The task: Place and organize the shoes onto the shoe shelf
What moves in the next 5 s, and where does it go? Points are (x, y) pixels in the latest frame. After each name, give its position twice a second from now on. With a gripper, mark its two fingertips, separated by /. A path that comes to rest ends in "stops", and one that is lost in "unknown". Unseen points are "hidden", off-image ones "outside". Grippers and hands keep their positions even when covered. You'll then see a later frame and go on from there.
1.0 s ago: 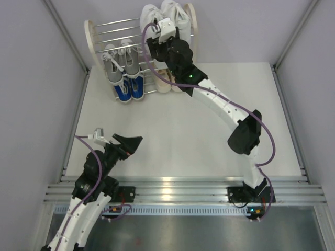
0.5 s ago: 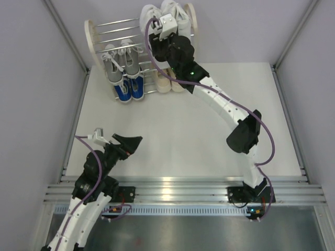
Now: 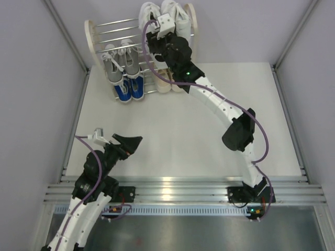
white sneaker: (177, 22) (178, 23) (180, 23) (182, 23) (184, 24) (184, 24) (184, 24) (183, 24) (183, 24) (182, 24) (181, 24)
robot's right gripper: (148, 35)/(161, 29) (149, 33)/(162, 27) (151, 32)/(165, 27) (151, 34)/(166, 29) (150, 31)/(172, 24) (149, 19)/(173, 11) (152, 11)/outside (186, 21)/(207, 7) (181, 33)/(199, 22) (181, 37)/(193, 30) (176, 37)/(190, 30)

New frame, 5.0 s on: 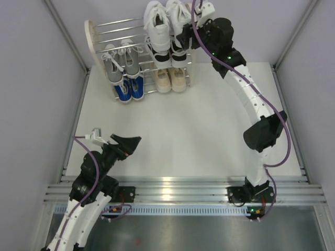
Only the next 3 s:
robot's left gripper: (131, 142)/(139, 137) (131, 142)/(139, 137) (131, 142)/(139, 137) (130, 141)/(138, 136) (116, 128)/(129, 126) (85, 119)/(107, 116) (75, 126)/(99, 123)
robot's right gripper: (177, 37)/(190, 30) (175, 37)/(189, 31) (170, 39)/(189, 30) (179, 35)/(199, 22) (220, 64)/(244, 51) (245, 110)/(268, 104) (259, 116)/(283, 118)

